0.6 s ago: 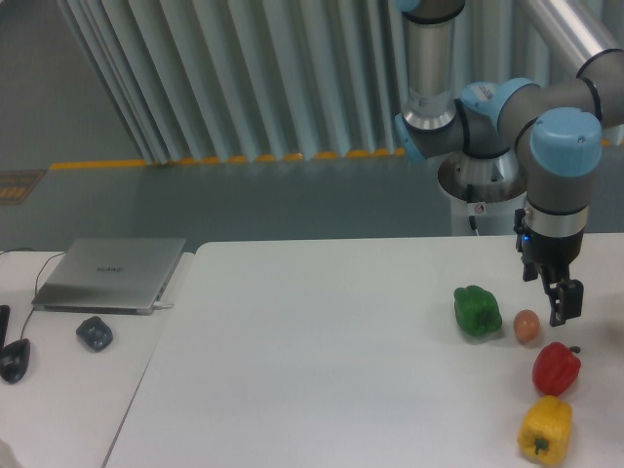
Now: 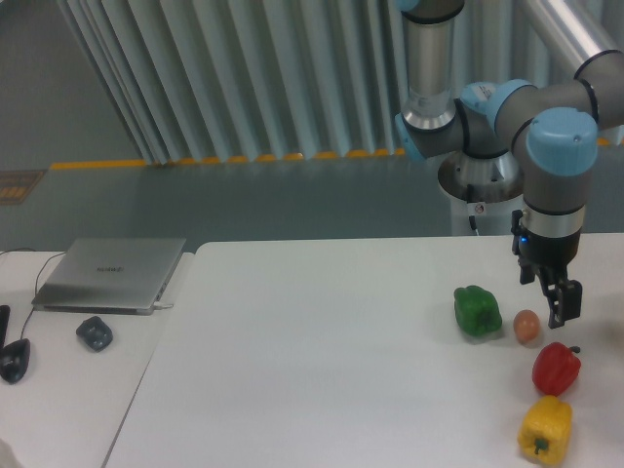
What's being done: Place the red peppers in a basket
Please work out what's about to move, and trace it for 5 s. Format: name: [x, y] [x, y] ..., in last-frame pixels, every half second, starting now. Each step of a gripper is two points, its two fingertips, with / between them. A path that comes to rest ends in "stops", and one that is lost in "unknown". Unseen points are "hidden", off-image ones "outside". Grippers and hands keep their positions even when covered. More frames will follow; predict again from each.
red bell pepper: [556, 369] [556, 369] [556, 369] [556, 369] [556, 369] [555, 369] [555, 371] [558, 374] [562, 374] [575, 352] hidden
gripper: [556, 323]/[529, 283] [550, 335]/[515, 299] [551, 346]/[512, 315] [554, 348]/[517, 318] [600, 356]/[546, 335] [594, 370]/[542, 347] [580, 379]/[531, 355] [590, 386]/[540, 361] [575, 377]/[561, 371] [582, 363]/[569, 357] [606, 333]/[596, 324]

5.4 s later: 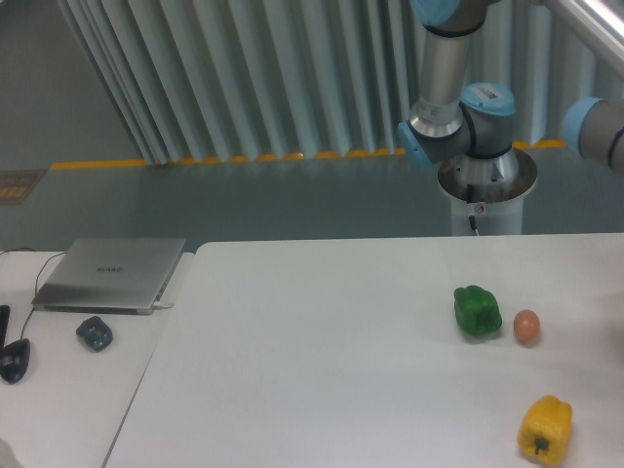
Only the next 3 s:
gripper: outside outside outside outside outside outside [576, 336]/[545, 298]

